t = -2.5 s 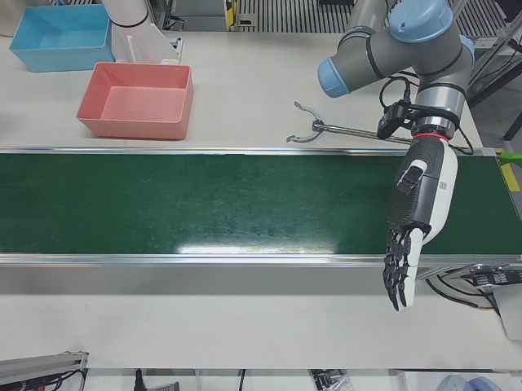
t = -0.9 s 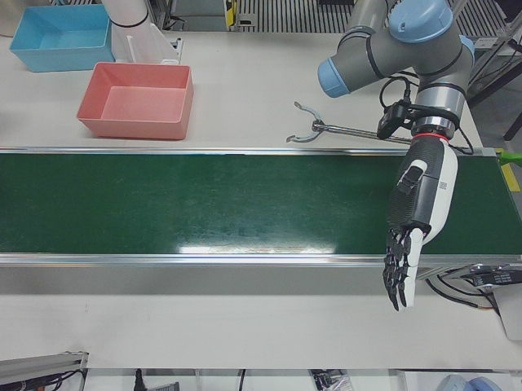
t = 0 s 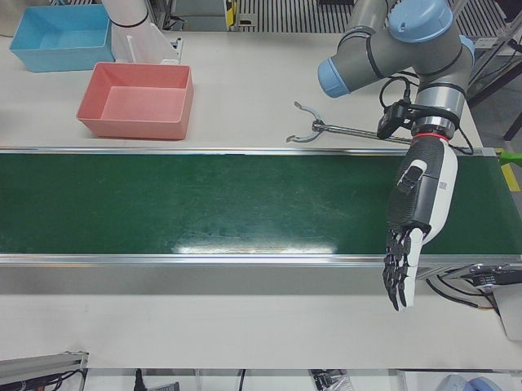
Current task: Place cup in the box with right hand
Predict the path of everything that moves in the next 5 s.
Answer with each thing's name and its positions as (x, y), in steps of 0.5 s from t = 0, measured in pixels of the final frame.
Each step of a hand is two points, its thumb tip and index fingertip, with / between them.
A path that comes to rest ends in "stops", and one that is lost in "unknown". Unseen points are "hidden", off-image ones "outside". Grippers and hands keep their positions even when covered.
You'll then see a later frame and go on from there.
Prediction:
blue plastic cup: hidden hidden hidden hidden hidden (86, 71) (132, 93) (160, 106) stops
left robot hand: outside outside outside outside outside (88, 62)/(110, 86) (95, 56)/(111, 86) (79, 64)/(91, 91) (42, 86)/(53, 99) outside outside

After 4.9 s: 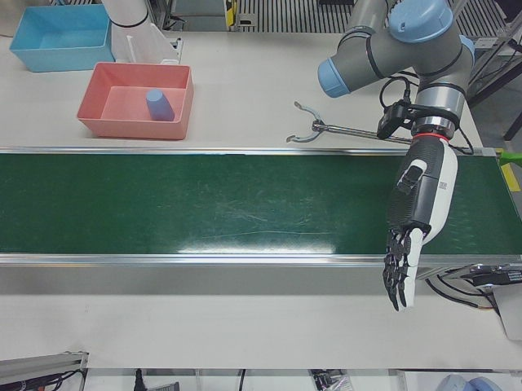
metal reacher tool with green handle: (408, 140) (408, 140) (408, 140) (408, 140) (408, 140) (408, 140) (408, 140) (408, 140) (408, 140) (394, 122) (380, 104)

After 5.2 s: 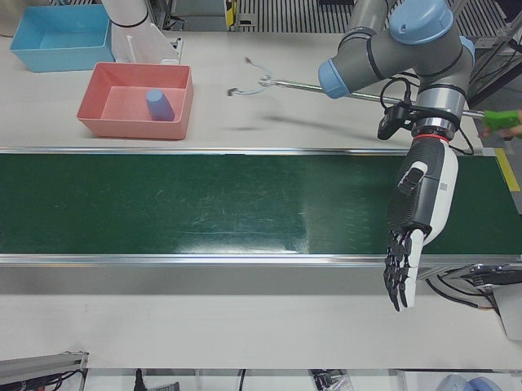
blue plastic cup: (160, 106) (146, 104) (181, 106) (304, 113) (404, 137) (478, 179) (504, 196) (496, 194) (488, 194) (479, 194) (470, 194)
metal reacher tool with green handle: (375, 98) (318, 86) (316, 83) (413, 95) (460, 99) (449, 92) (436, 96) (421, 108) (419, 107) (417, 106) (428, 100)
human hand on the right: (499, 134)/(480, 135) (449, 87)/(434, 93) (416, 57)/(404, 65) outside outside outside outside outside outside outside outside

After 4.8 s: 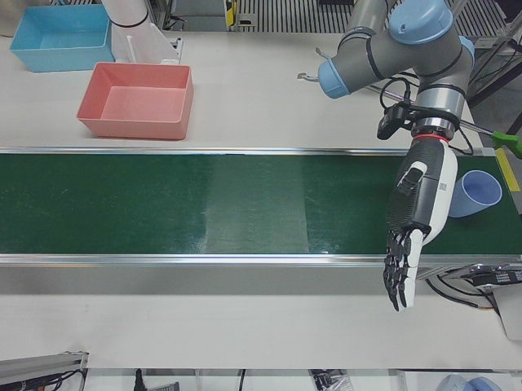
blue plastic cup: (473, 194) (464, 193) (453, 193) (442, 193) (431, 193) (420, 193) (408, 193) (397, 193) (386, 193) (375, 193) (366, 193)
metal reacher tool with green handle: (416, 105) (451, 92) hidden hidden hidden hidden hidden hidden hidden hidden hidden

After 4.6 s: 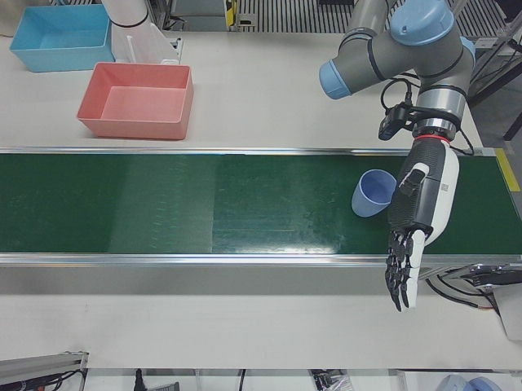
blue plastic cup: (374, 193) (364, 193) (353, 193) (342, 193) (331, 192) (320, 192) (308, 192) (297, 192) (286, 192) (275, 191) (264, 191)

